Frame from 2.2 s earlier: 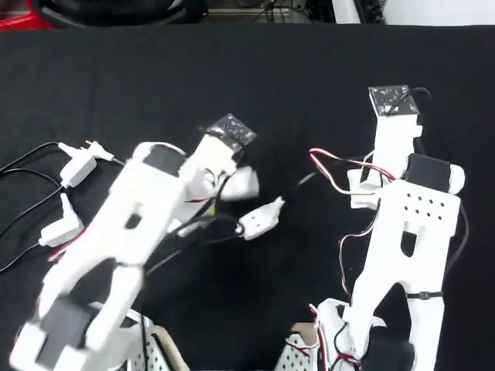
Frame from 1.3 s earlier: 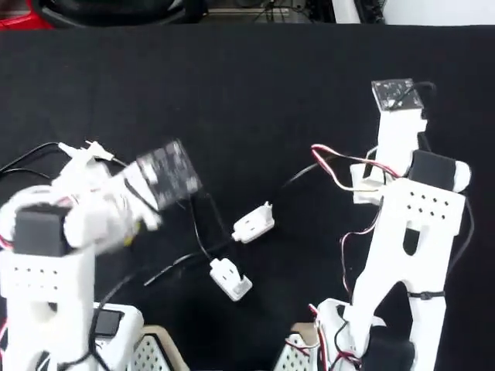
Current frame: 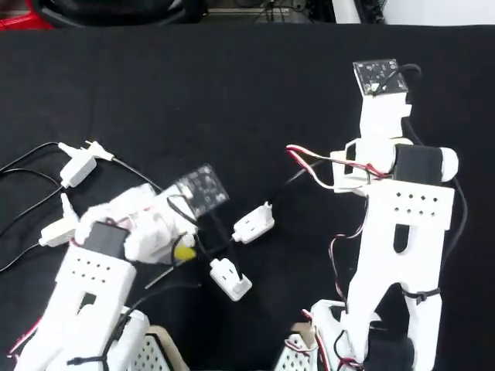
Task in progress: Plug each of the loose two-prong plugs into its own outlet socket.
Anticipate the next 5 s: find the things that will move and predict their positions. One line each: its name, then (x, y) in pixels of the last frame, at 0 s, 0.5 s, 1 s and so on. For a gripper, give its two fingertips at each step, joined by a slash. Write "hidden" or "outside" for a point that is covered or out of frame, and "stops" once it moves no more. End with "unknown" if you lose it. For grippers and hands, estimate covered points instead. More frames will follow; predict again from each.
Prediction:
white outlet socket: hidden (169, 250) (169, 250) (169, 250) (169, 250) (169, 250) (169, 247) (172, 238) (171, 229) stops
left gripper: (179, 233)/(193, 255) (172, 238)/(180, 259) (168, 240)/(173, 259) (166, 233)/(171, 251) (161, 217)/(169, 231) (163, 231)/(167, 254) (166, 243)/(165, 275) (166, 225)/(169, 246) (152, 210)/(161, 223) (102, 203)/(124, 209) (65, 221)/(91, 222)
right gripper: (371, 161)/(346, 164) (371, 161)/(346, 164) (371, 161)/(346, 164) (370, 165)/(345, 168) (368, 169)/(344, 171) (367, 170)/(343, 172) (367, 172)/(343, 174) (367, 172)/(343, 174) (367, 171)/(343, 173) (315, 152)/(291, 159) (222, 142)/(203, 156)

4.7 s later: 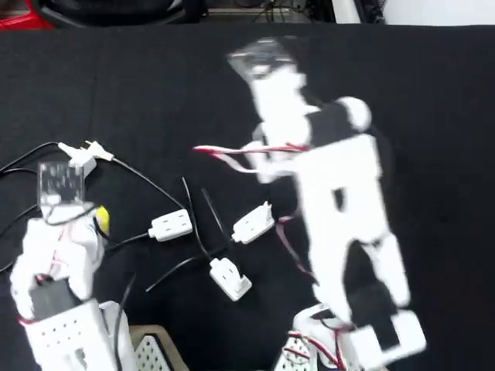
left gripper: (73, 203)/(102, 207) (59, 233)/(83, 231) (53, 244)/(76, 241) stops
right gripper: (280, 139)/(257, 150) (183, 145)/(167, 159) (127, 154)/(117, 169) (118, 152)/(109, 166) (114, 155)/(107, 167) (113, 160)/(108, 169) (165, 160)/(162, 168) (252, 157)/(251, 165) (335, 170)/(330, 178) (308, 237)/(307, 244) (289, 229)/(288, 237)

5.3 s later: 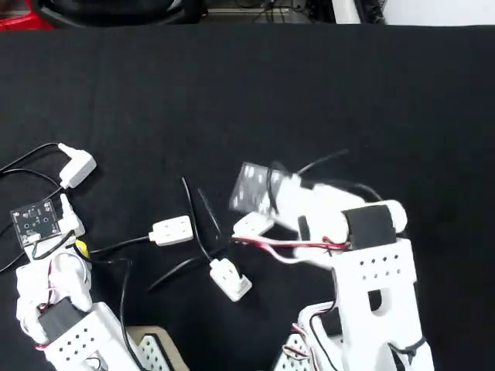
white two-prong plug: hidden hidden hidden hidden hidden hidden (318, 235) (316, 234) hidden hidden (320, 223)
right gripper: (278, 225)/(276, 233) (312, 243)/(311, 251) (308, 243)/(309, 250) (308, 240)/(310, 248) (310, 238)/(311, 246) (316, 232)/(315, 240) (319, 231)/(318, 239) (317, 230)/(317, 238) (317, 230)/(316, 238) (318, 230)/(317, 237) (322, 219)/(320, 227)

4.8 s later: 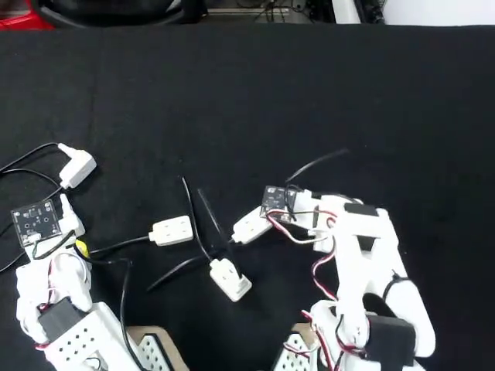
white two-prong plug: (320, 233) (319, 207) (331, 199) hidden hidden hidden hidden hidden hidden hidden hidden
left gripper: (56, 243)/(78, 240) (56, 243)/(78, 240) (56, 243)/(78, 240) (37, 207)/(67, 199) (97, 165)/(137, 155) (118, 175)/(159, 175) (74, 194)/(107, 191) (81, 202)/(112, 202) (84, 205)/(114, 205) (85, 206)/(115, 207) (109, 212)/(131, 222)
right gripper: (321, 230)/(320, 237) (323, 203)/(319, 211) (336, 198)/(329, 204) (248, 174)/(241, 181) (170, 206)/(163, 212) (175, 211)/(167, 216) (197, 206)/(189, 208) (209, 204)/(201, 203) (212, 204)/(204, 202) (219, 201)/(211, 198) (254, 195)/(246, 192)

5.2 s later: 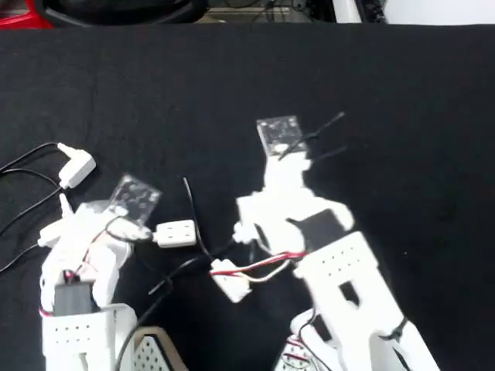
white outlet socket: (175, 234) (175, 234) (174, 231) (174, 224) (173, 216) (174, 210) stops
white outlet socket with plug: (230, 280) (245, 274) (255, 271) (258, 269) (261, 268) (263, 267) (263, 267) (263, 267) hidden hidden hidden
left gripper: (124, 216)/(142, 232) (154, 220)/(161, 242) (172, 220)/(175, 245) (171, 214)/(180, 237) (169, 209)/(185, 228) (161, 199)/(179, 216) (132, 224)/(150, 235) (116, 247)/(134, 255) (121, 250)/(137, 258) stops
right gripper: (275, 191)/(268, 188) (303, 191)/(295, 187) (318, 191)/(310, 187) (313, 191)/(305, 187) (308, 190)/(301, 187) (282, 189)/(274, 187) (224, 195)/(215, 196) (189, 200)/(180, 202) (187, 200)/(178, 202) stops

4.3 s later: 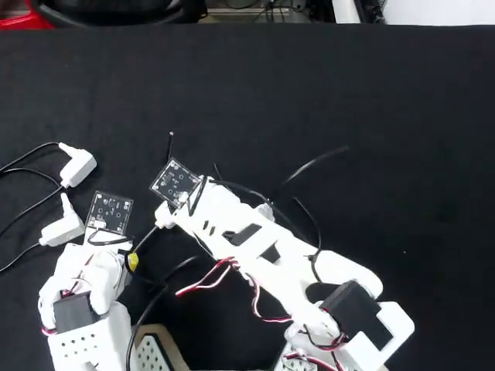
left gripper: (121, 249)/(137, 256) (121, 249)/(137, 256) (121, 249)/(137, 256) (121, 249)/(138, 256) (121, 249)/(138, 256) (121, 248)/(138, 256) (121, 245)/(137, 253) (120, 242)/(137, 249) (123, 240)/(139, 247) (129, 238)/(143, 244) (133, 237)/(145, 243)
right gripper: (186, 199)/(178, 200) (187, 198)/(178, 199) (187, 197)/(178, 198) (187, 197)/(179, 197) (188, 196)/(179, 196) (191, 197)/(182, 196) (209, 197)/(196, 200) (227, 197)/(210, 204) (260, 207)/(242, 214) (303, 224)/(284, 229) (329, 233)/(310, 237)

